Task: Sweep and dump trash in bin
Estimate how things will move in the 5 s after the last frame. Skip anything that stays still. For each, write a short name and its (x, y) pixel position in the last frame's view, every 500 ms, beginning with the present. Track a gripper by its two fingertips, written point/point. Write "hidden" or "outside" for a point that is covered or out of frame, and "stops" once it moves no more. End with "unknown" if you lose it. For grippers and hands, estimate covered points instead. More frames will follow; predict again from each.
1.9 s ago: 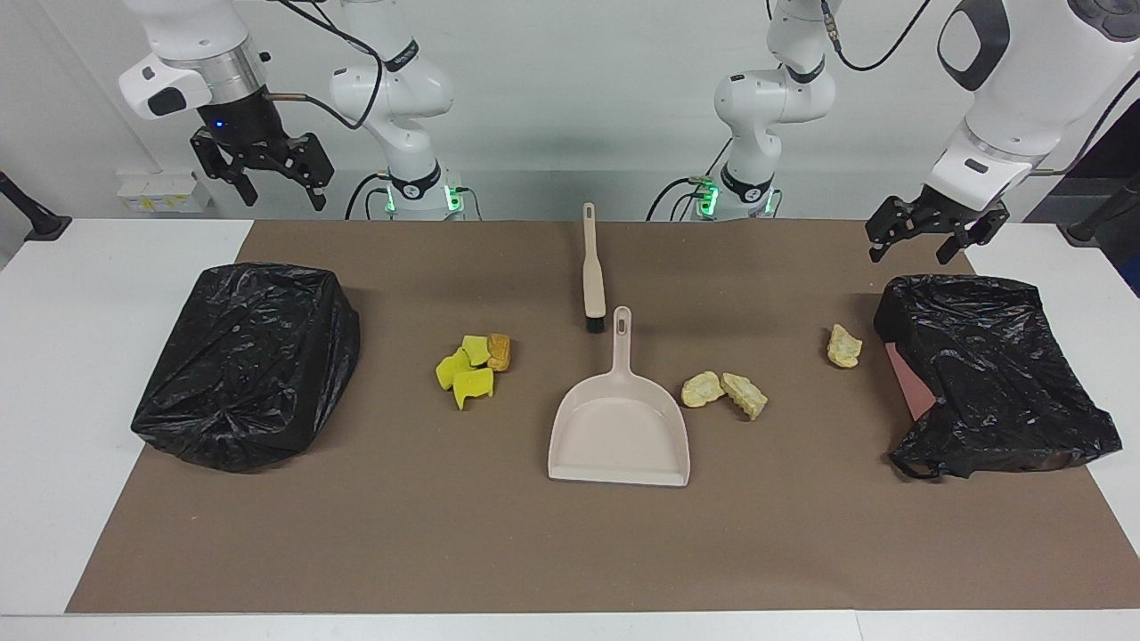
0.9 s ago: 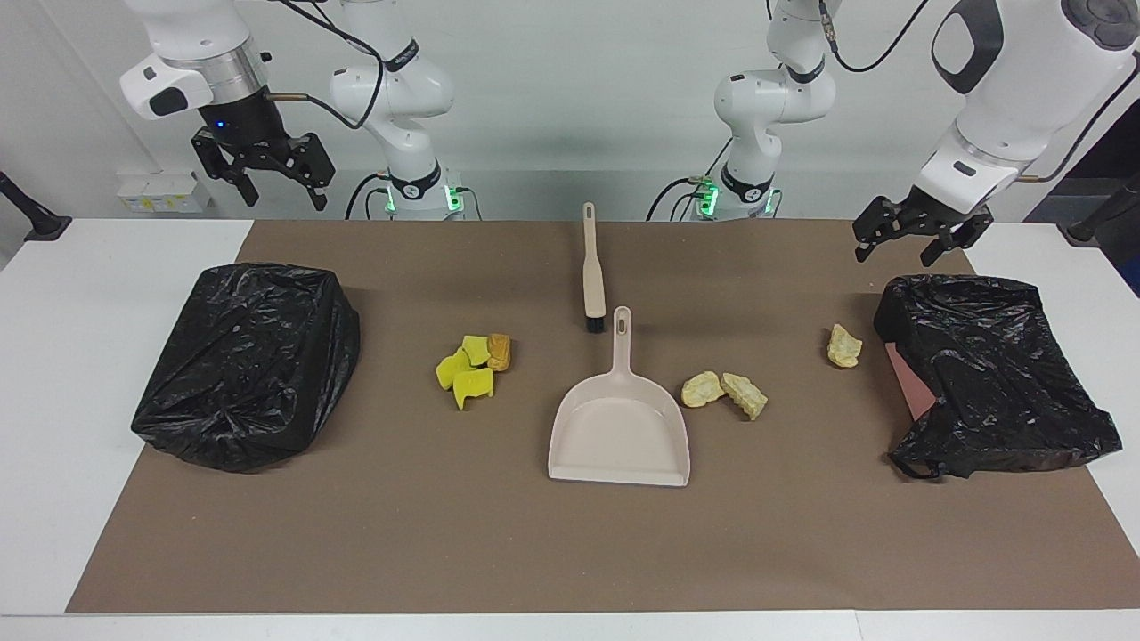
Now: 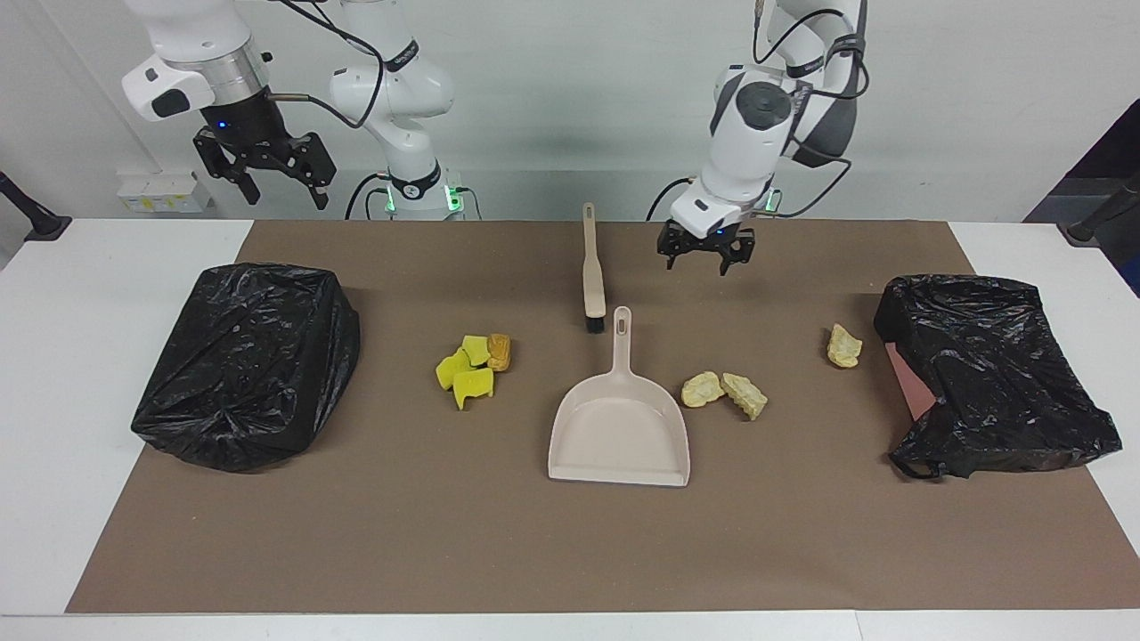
beige hand brush: (593, 272) (593, 272) (593, 272) (604, 274) (652, 282) (714, 298) (795, 314) (854, 313) (860, 313) (830, 319) (790, 331)
pale bread chunk: (844, 347) (844, 347) (844, 347) (844, 347) (844, 347) (844, 347) (844, 347) (844, 347) (844, 347) (815, 350) (757, 358)
robot's left gripper: (647, 267)/(694, 272) (579, 248)/(621, 252) (566, 248)/(604, 250) (590, 254)/(601, 254) (642, 257)/(653, 255) (728, 286)/(739, 281) (784, 298)/(795, 293) (826, 296)/(836, 290) (829, 298)/(840, 294) (763, 306)/(774, 304) (779, 307)/(791, 304)
robot's right gripper: (256, 200)/(320, 205) (256, 199)/(320, 204) (257, 198)/(320, 203) (257, 198)/(320, 203) (285, 199)/(350, 201) (387, 241)/(447, 241) (540, 309)/(591, 316) (598, 322)/(645, 327) (599, 334)/(633, 336) (600, 343)/(617, 344) (552, 339)/(566, 331)

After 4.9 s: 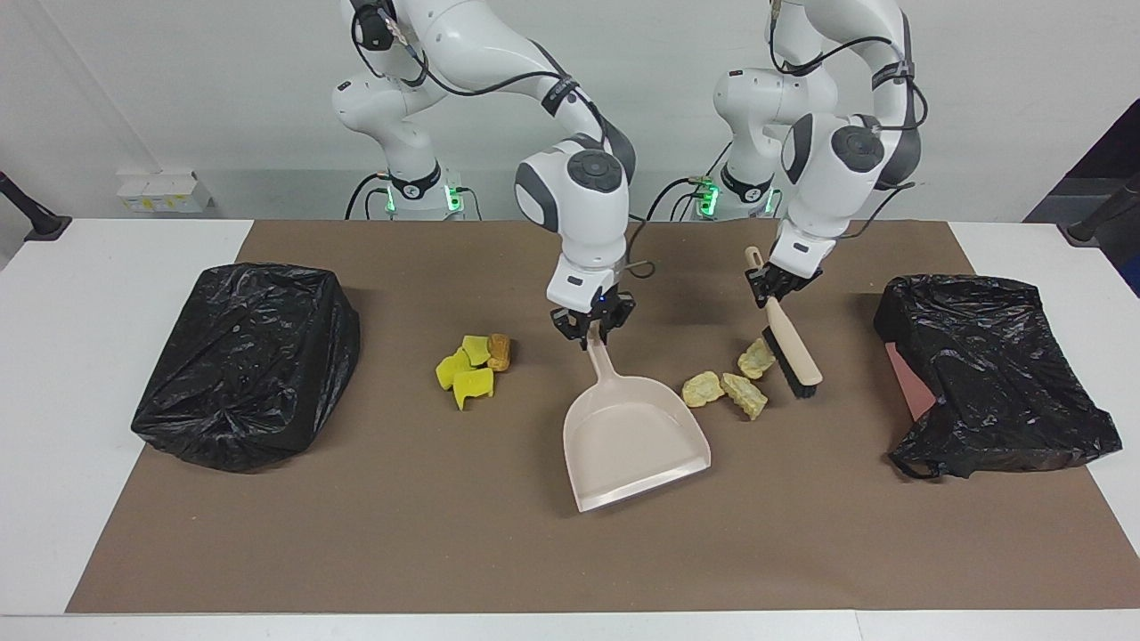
beige hand brush: (784, 329) (815, 340) (769, 355) (694, 347) (645, 333) (667, 333) (698, 313) (682, 298) (658, 290) (645, 285) (632, 280)
beige dustpan: (629, 429) (601, 366) (613, 355) (620, 352) (622, 353) (614, 351) (535, 336) (380, 322) (245, 310) (197, 300) (178, 290)
pale bread chunk: (757, 358) (757, 360) (733, 356) (669, 337) (620, 323) (610, 324) (540, 304) (396, 288) (273, 281) (250, 286) (266, 296)
ridged bread piece: (745, 395) (745, 395) (730, 388) (667, 368) (617, 352) (611, 353) (528, 337) (373, 321) (249, 308) (243, 310) (284, 320)
oval pale bread piece: (702, 388) (702, 388) (692, 384) (643, 375) (605, 369) (595, 367) (504, 350) (343, 333) (213, 323) (215, 335) (272, 359)
robot's left gripper: (770, 306)/(781, 303) (789, 320)/(800, 318) (756, 336)/(768, 335) (682, 325)/(694, 326) (632, 306)/(644, 308) (699, 295)/(711, 295) (698, 284)/(710, 283) (652, 270)/(663, 270) (639, 266)/(650, 265) (625, 263)/(636, 262) (609, 262)/(630, 261)
robot's right gripper: (566, 344)/(581, 338) (516, 330)/(523, 316) (527, 327)/(531, 313) (541, 326)/(546, 313) (541, 326)/(547, 313) (536, 328)/(541, 315) (461, 294)/(472, 281) (284, 260)/(299, 247) (124, 244)/(142, 232) (73, 233)/(87, 219) (52, 223)/(63, 207)

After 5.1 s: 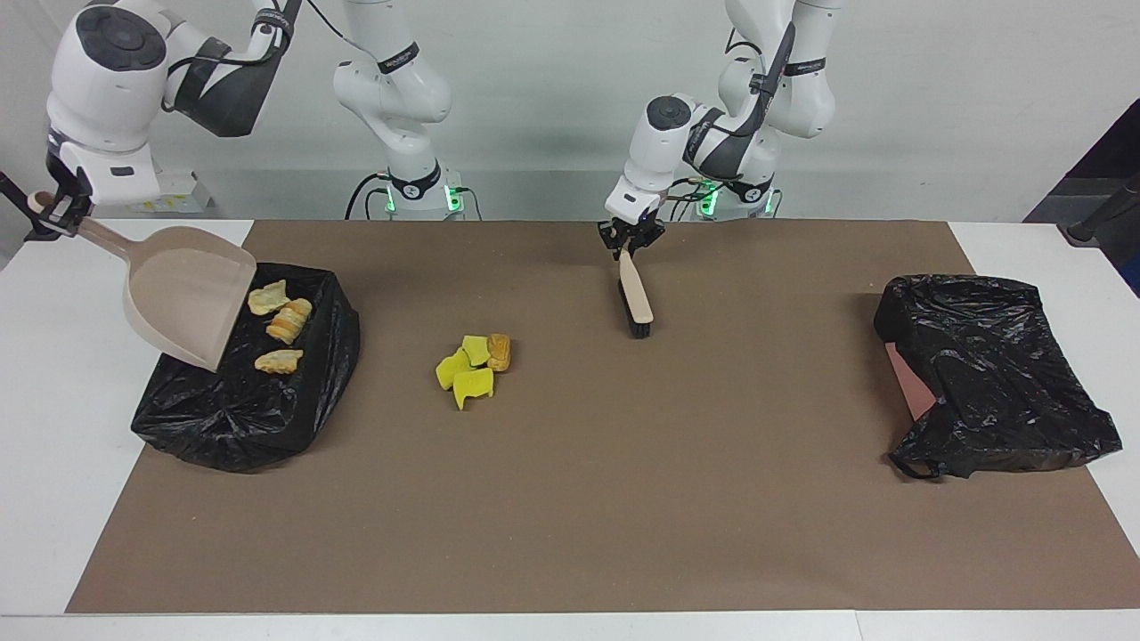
beige dustpan: (176, 288) (261, 292) (337, 303) (481, 347) (616, 409) (640, 438) stops
robot's left gripper: (610, 264)/(634, 262) (658, 287)/(702, 284) (725, 303)/(775, 302) (795, 294)/(850, 296) (826, 262)/(885, 264) (824, 264)/(883, 267) (818, 271)/(878, 274) (775, 313)/(833, 318) (669, 348)/(723, 351) (613, 355)/(662, 357) (616, 365)/(637, 366)
robot's right gripper: (48, 219)/(60, 204) (103, 186)/(122, 176) (355, 230)/(375, 225) (533, 290)/(551, 289) (617, 340)/(635, 340) (622, 354)/(639, 354) (614, 348)/(643, 347) (595, 265)/(643, 260) (592, 243)/(633, 236) (594, 242)/(632, 233) (608, 242)/(619, 240)

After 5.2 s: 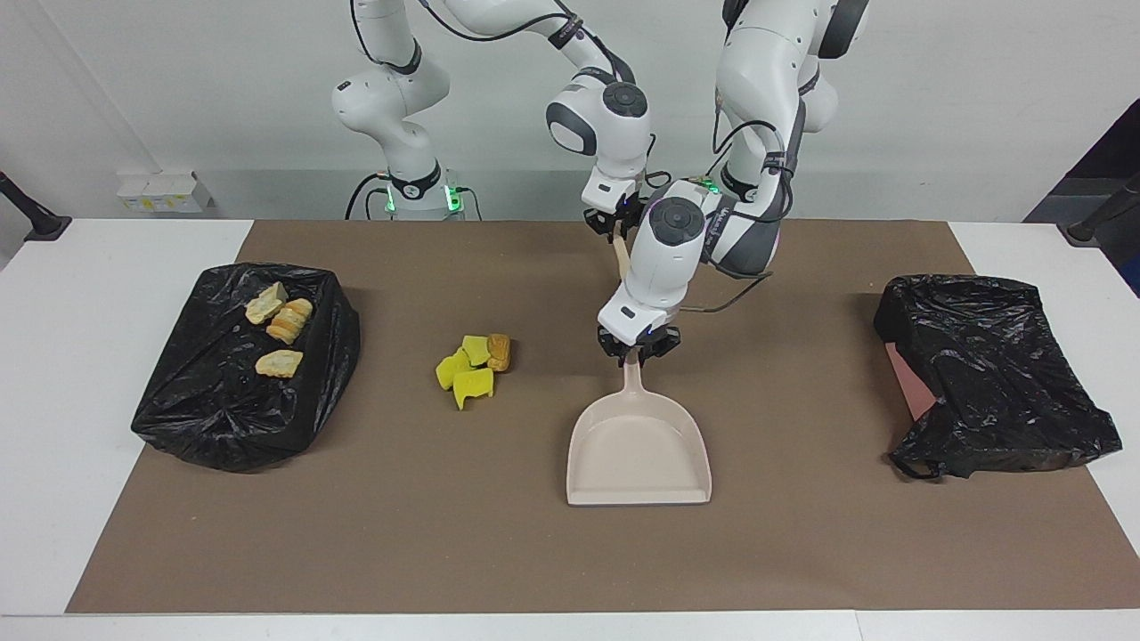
beige hand brush: (629, 280) (614, 277) (546, 293) (453, 330) (427, 344) (456, 345) (546, 324) (542, 308) (519, 324) (528, 337) (552, 342)
beige dustpan: (638, 436) (672, 441) (693, 432) (673, 399) (650, 363) (610, 331) (604, 331) (597, 338) (605, 348) (645, 353) (692, 360)
yellow sponge piece: (476, 349) (476, 349) (476, 349) (476, 349) (479, 345) (489, 334) (567, 303) (569, 307) (576, 317) (612, 320) (654, 327)
yellow sponge piece: (452, 367) (452, 367) (452, 367) (452, 367) (460, 363) (478, 355) (573, 328) (585, 330) (594, 339) (634, 344) (679, 350)
yellow sponge piece: (472, 386) (472, 386) (472, 386) (472, 386) (478, 385) (494, 383) (585, 380) (601, 395) (611, 413) (612, 407) (607, 394)
golden-brown bread roll: (499, 353) (499, 353) (499, 353) (499, 353) (502, 352) (509, 349) (591, 351) (599, 358) (608, 368) (650, 374) (700, 382)
robot's left gripper: (622, 366)/(638, 366) (683, 358)/(700, 361) (709, 354)/(725, 362) (722, 323)/(733, 335) (695, 303)/(702, 316) (665, 293)/(670, 307) (665, 299)/(670, 312) (659, 314)/(663, 326) (676, 326)/(681, 339) (733, 317)/(740, 331) (774, 323)/(783, 336)
robot's right gripper: (608, 242)/(619, 240) (584, 234)/(595, 232) (513, 250)/(526, 249) (412, 288)/(426, 289) (416, 300)/(430, 299) (461, 298)/(473, 297) (525, 284)/(536, 281) (520, 261)/(532, 257) (483, 290)/(496, 286) (499, 287)/(511, 282) (519, 308)/(531, 303)

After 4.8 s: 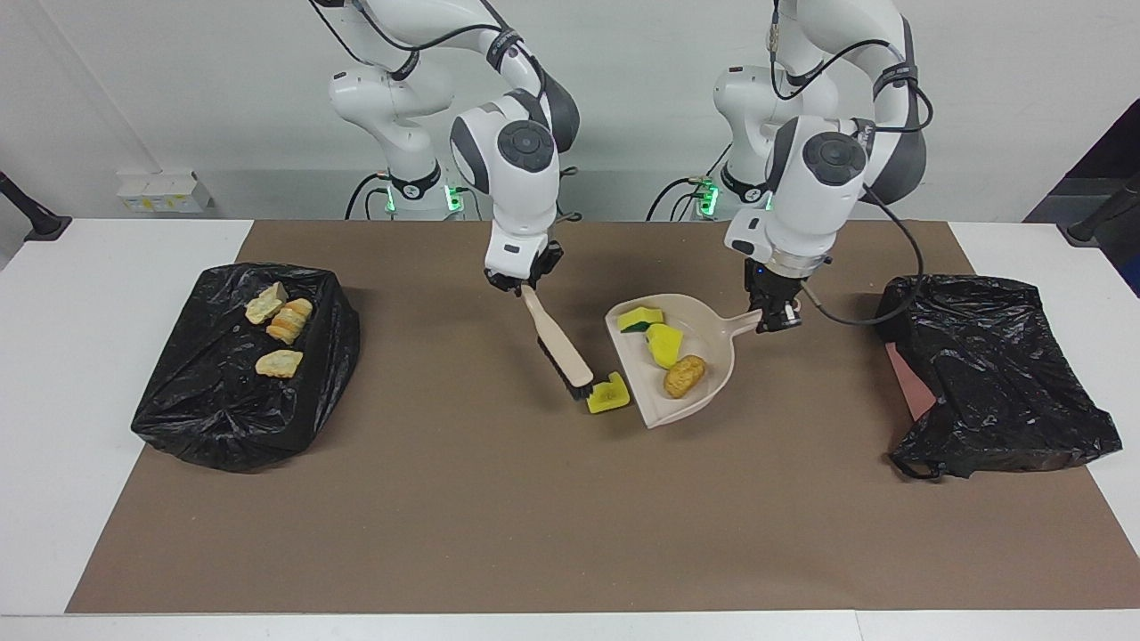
beige hand brush: (550, 333) (554, 352) (586, 337) (604, 321) (571, 280) (573, 272) (582, 275) stops
beige dustpan: (677, 354) (709, 367) (680, 370) (654, 369) (655, 366) (708, 358) (794, 340) (900, 324) (988, 322) (1050, 335) (1086, 344)
yellow sponge piece: (639, 319) (669, 336) (651, 339) (636, 337) (633, 334) (681, 324) (759, 305) (863, 291) (948, 291) (1009, 302) (1000, 323)
yellow sponge piece: (664, 344) (694, 358) (675, 359) (659, 353) (659, 354) (712, 346) (793, 328) (898, 313) (988, 308) (1055, 318) (1049, 349)
yellow sponge piece: (607, 394) (607, 394) (631, 378) (650, 369) (641, 367) (696, 360) (781, 342) (887, 327) (975, 324) (1037, 335) (1008, 362)
golden-brown bread roll: (684, 376) (718, 388) (688, 392) (670, 392) (668, 392) (724, 386) (812, 372) (919, 356) (1013, 351) (1082, 359) (1034, 394)
robot's left gripper: (752, 319)/(759, 332) (776, 329)/(785, 342) (741, 335)/(750, 347) (717, 334)/(724, 347) (717, 339)/(724, 352) (772, 337)/(780, 351) (875, 314)/(885, 330) (982, 304)/(993, 319) (1104, 289)/(1118, 304) outside outside
robot's right gripper: (515, 293)/(527, 288) (518, 314)/(529, 309) (558, 297)/(570, 293) (573, 274)/(585, 270) (551, 229)/(565, 228) (564, 224)/(576, 224) (575, 234)/(586, 234) (574, 237)/(590, 237) (555, 255)/(600, 254) (496, 291)/(547, 295) (361, 303)/(421, 309)

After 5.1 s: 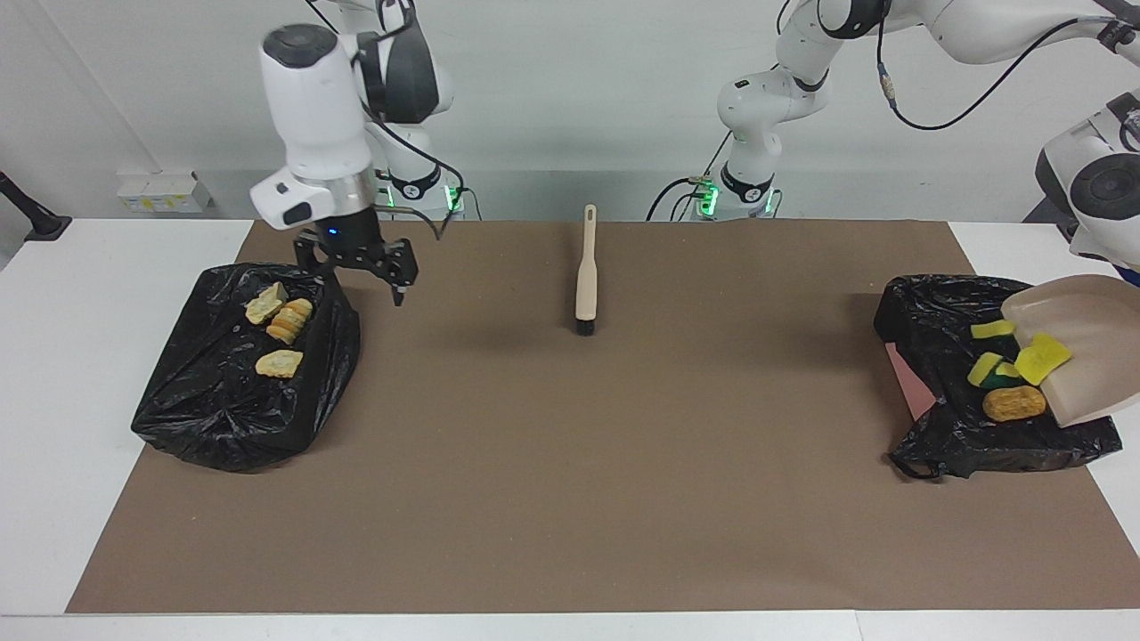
beige dustpan: (1094, 345) (1115, 323) (1080, 318) (1026, 329) (931, 353) (862, 368) (799, 376) (705, 393) (657, 421) (629, 443) (629, 443)
yellow sponge piece: (1042, 358) (1035, 367) (1031, 374) stops
robot's left gripper: outside outside outside (1084, 279)/(1098, 295) (982, 287)/(1001, 299) (872, 292)/(890, 299) (769, 292)/(787, 296) (672, 324)/(689, 325) (631, 358)/(647, 358) (601, 367)/(636, 365) (669, 361)/(720, 357)
robot's right gripper: (331, 294)/(392, 301) (257, 228)/(323, 236) (243, 196)/(309, 201) (248, 200)/(312, 203) stops

